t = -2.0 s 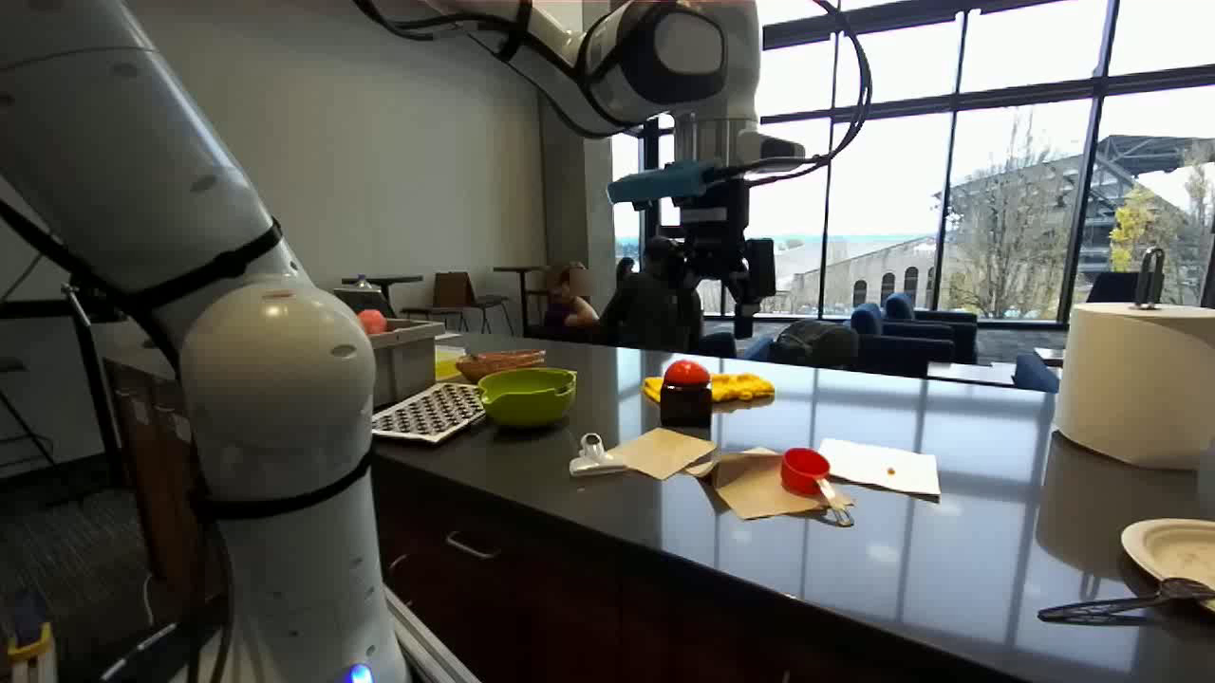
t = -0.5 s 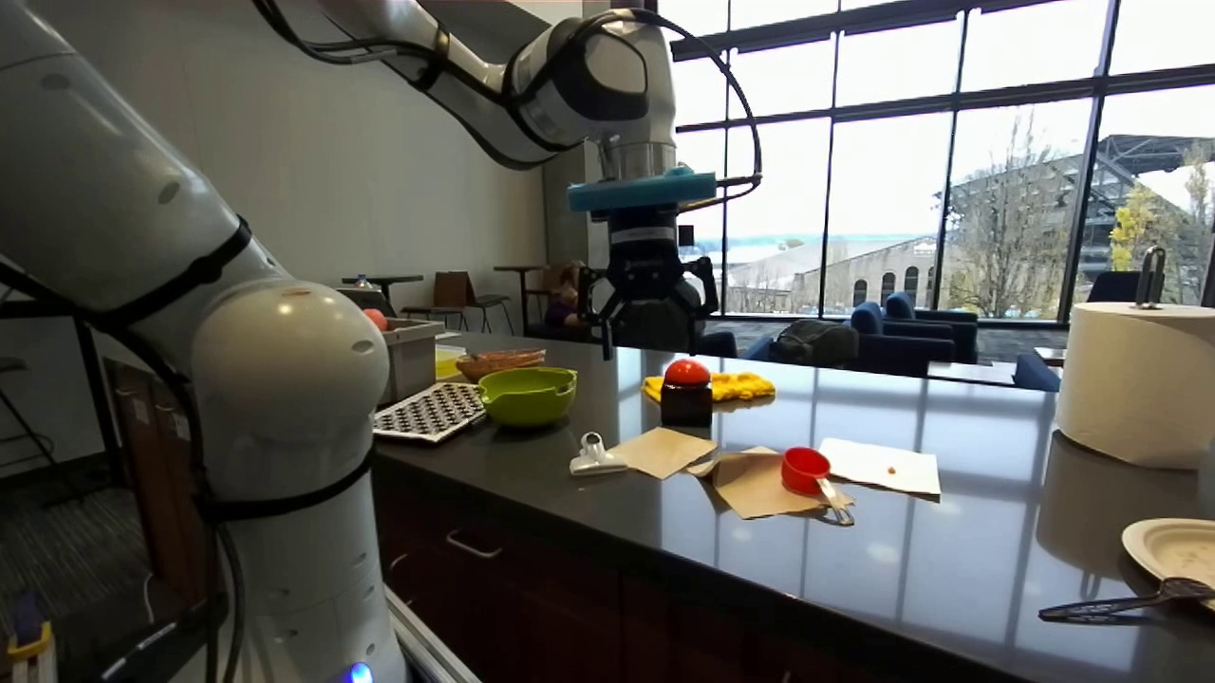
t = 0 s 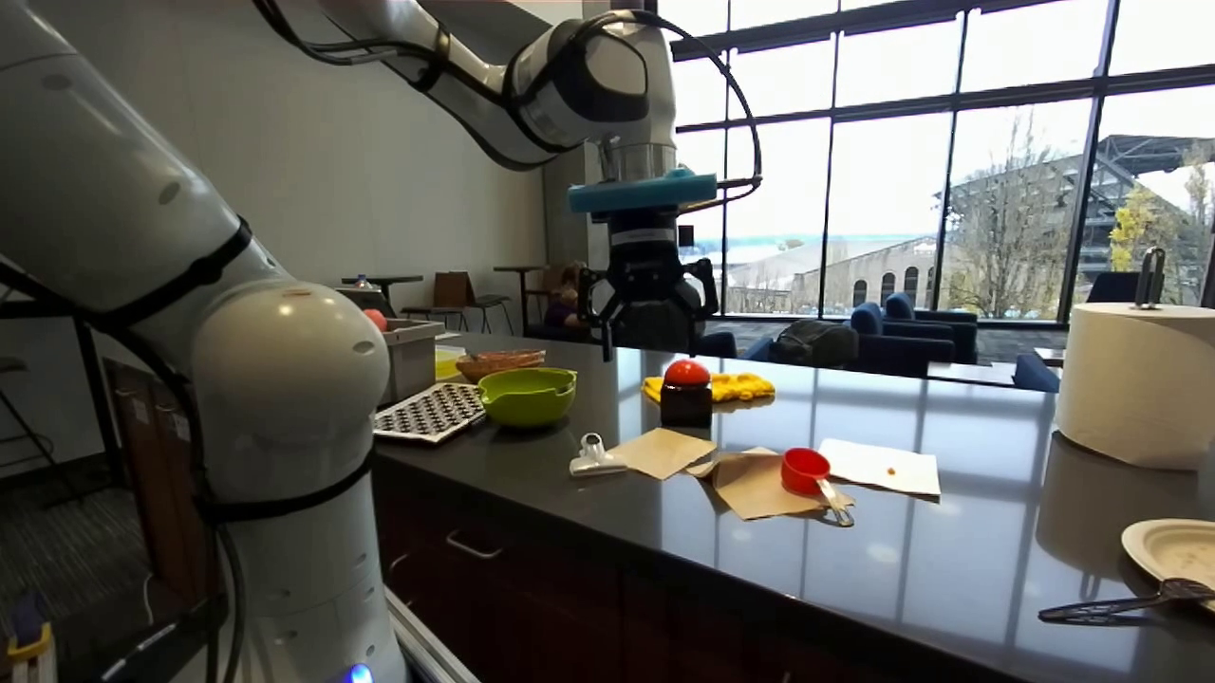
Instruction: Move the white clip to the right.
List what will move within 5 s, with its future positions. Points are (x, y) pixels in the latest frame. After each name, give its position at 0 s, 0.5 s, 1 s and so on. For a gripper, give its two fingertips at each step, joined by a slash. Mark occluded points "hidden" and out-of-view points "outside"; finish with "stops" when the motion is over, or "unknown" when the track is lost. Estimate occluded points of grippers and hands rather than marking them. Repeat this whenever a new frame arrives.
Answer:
black robot gripper: (607, 360)/(695, 353) (593, 376)/(669, 363) (579, 368)/(648, 354) (565, 372)/(627, 357) (562, 389)/(621, 373) (564, 395)/(622, 380) (571, 399)/(627, 383) (569, 415)/(624, 399) (562, 434)/(618, 421) (556, 453)/(612, 443) (561, 467)/(614, 453)

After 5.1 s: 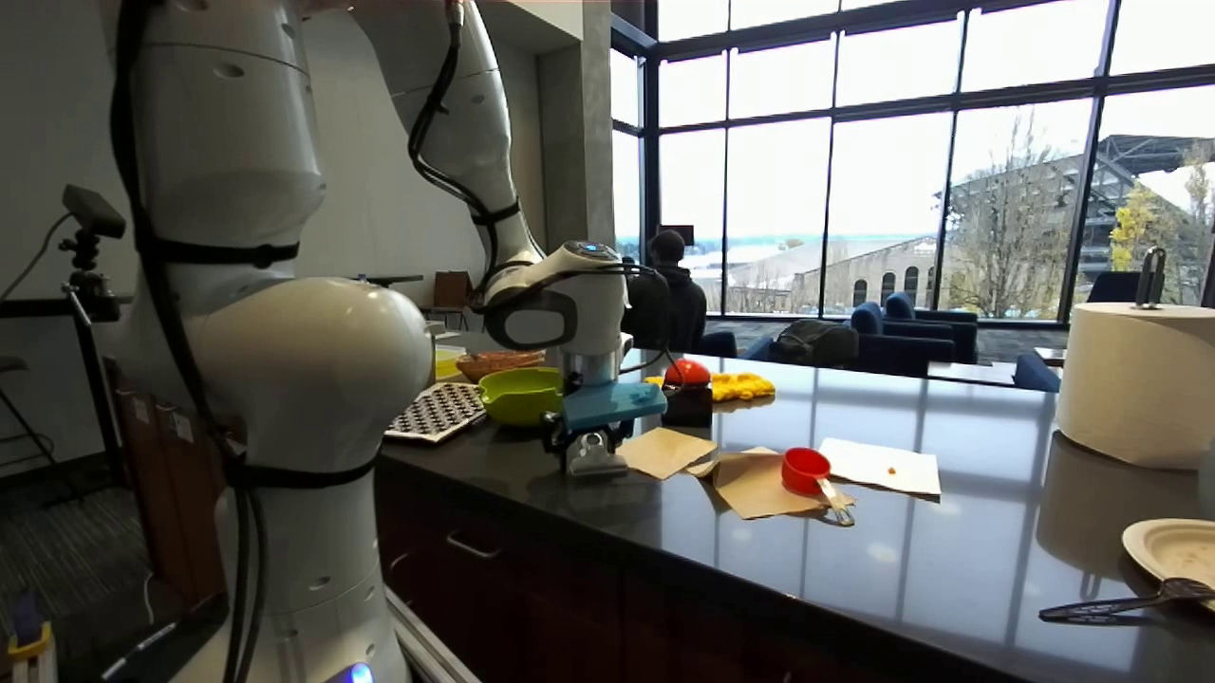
white clip: (596, 457) (597, 457) (597, 456) (600, 455) (623, 448) (640, 457) (645, 424) (639, 402) (632, 403) (639, 407) (659, 415)
black robot gripper: (564, 471)/(615, 455) (570, 465)/(612, 453) (577, 460)/(609, 450) (584, 455)/(607, 447) (607, 448)/(630, 438) (621, 460)/(646, 449) (624, 428)/(648, 418) (619, 412)/(637, 401) (614, 420)/(626, 406) (623, 421)/(631, 406) (644, 431)/(649, 414)

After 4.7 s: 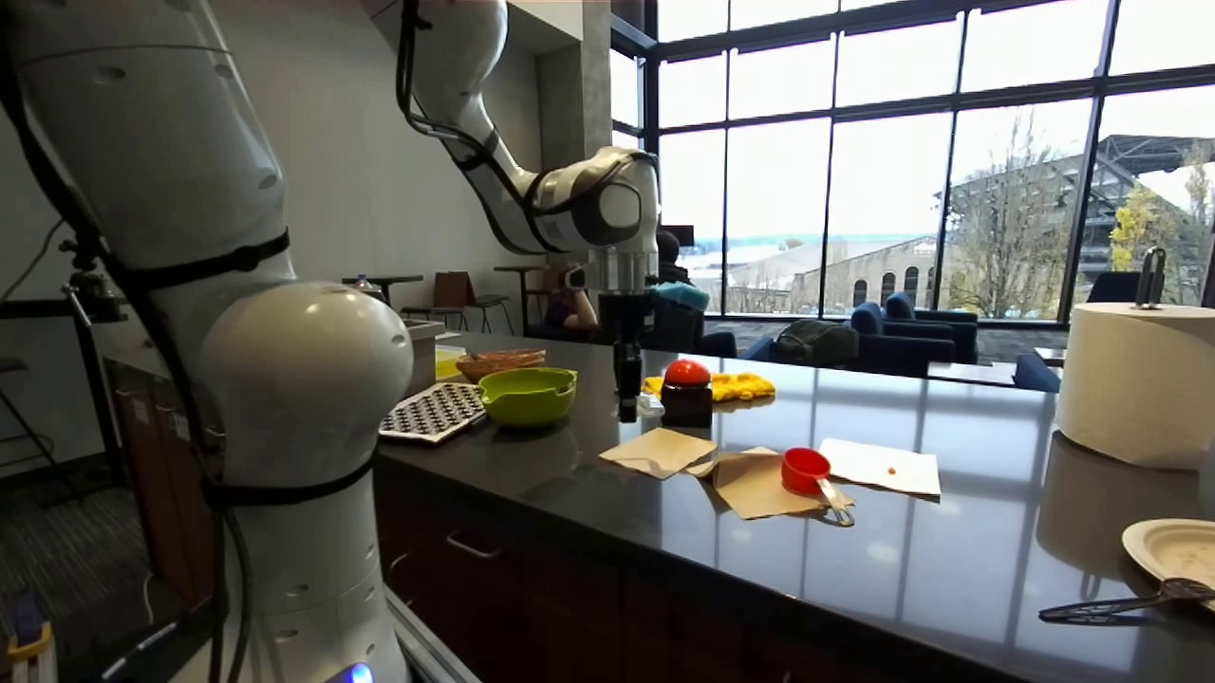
white clip: (642, 408) (668, 419) (691, 446) (698, 458) (695, 474) (688, 482) (680, 489) (672, 496) (671, 501) stops
black robot gripper: (626, 421)/(632, 406) (653, 435)/(657, 418) (672, 455)/(678, 440) (681, 471)/(683, 454) (678, 489)/(682, 470) (671, 496)/(675, 478) (663, 501)/(668, 484) (655, 507)/(661, 490) (653, 513)/(660, 491) (652, 518)/(659, 492) (652, 507)/(660, 475)

